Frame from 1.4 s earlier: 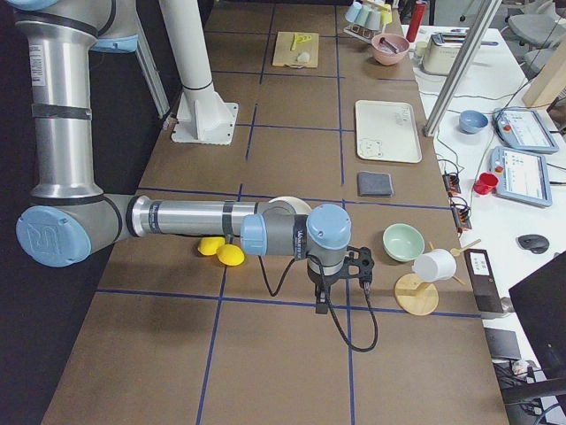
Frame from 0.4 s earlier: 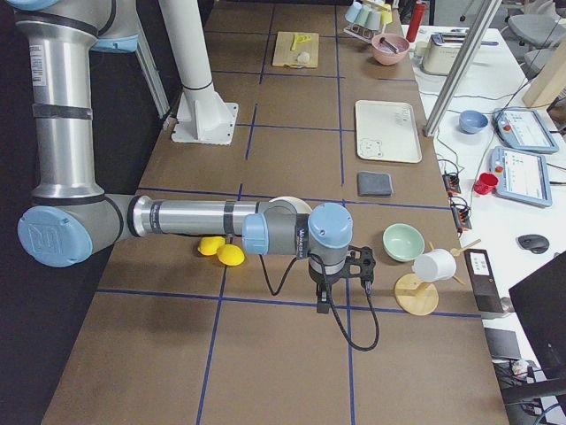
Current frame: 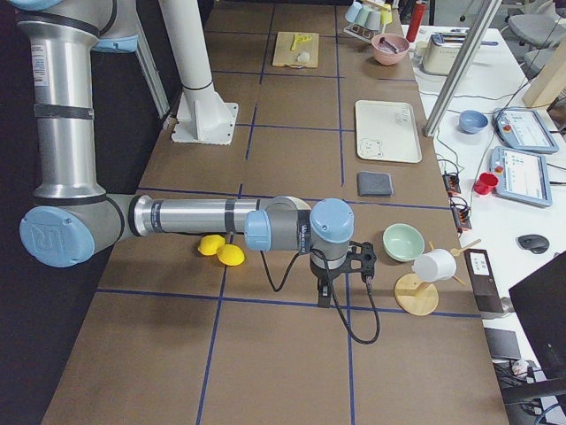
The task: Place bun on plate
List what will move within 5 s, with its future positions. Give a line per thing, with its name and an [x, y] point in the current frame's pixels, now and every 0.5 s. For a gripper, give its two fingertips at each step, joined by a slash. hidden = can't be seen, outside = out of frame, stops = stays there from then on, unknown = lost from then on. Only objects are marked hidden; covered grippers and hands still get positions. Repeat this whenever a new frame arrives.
round cream plate: [288, 220] [288, 220] [288, 220] [288, 220] [288, 220] [288, 220] [288, 220] [288, 215] [288, 208] [304, 159] [308, 132]
right gripper: [324, 307]/[324, 300] [312, 287]/[313, 280] [301, 266]/[301, 259] [291, 251]/[292, 244] [287, 253]/[288, 245] [285, 252]/[286, 246] [284, 251]/[284, 245] [283, 244]/[284, 238] [283, 234]/[284, 229] [295, 182]/[297, 178] [298, 152]/[301, 148]

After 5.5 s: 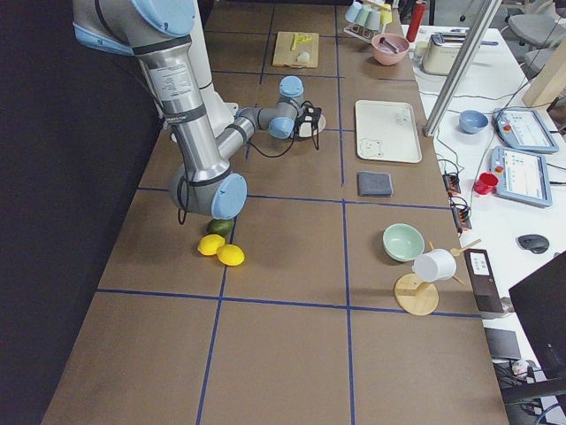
right gripper: [294, 139]/[297, 135] [296, 139]/[298, 135] [297, 140]/[299, 135] [306, 142]/[308, 137] [320, 153]/[321, 149] [327, 175]/[330, 170] [332, 193]/[337, 189] stops

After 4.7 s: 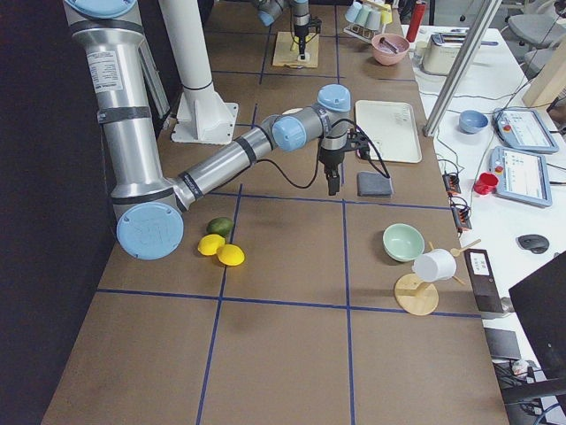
small white bun: [303, 58] [305, 70] [306, 82] [304, 97] [298, 114] [297, 120] stops
left gripper: [302, 59]/[302, 55] [304, 72]/[304, 68] [306, 85]/[306, 80] [304, 100]/[304, 95] [298, 116]/[298, 112] [297, 122]/[297, 117] [297, 126]/[297, 120] [304, 106]/[305, 101] [310, 89]/[311, 84] outside outside
right gripper: [332, 196]/[336, 191] [330, 197]/[335, 193] [329, 199]/[333, 196] [328, 201]/[333, 198] [327, 203]/[333, 200] [328, 222]/[334, 219] [330, 245]/[336, 242] [328, 267]/[334, 264] [326, 286]/[332, 284] [326, 296]/[329, 292] [325, 306]/[326, 300]

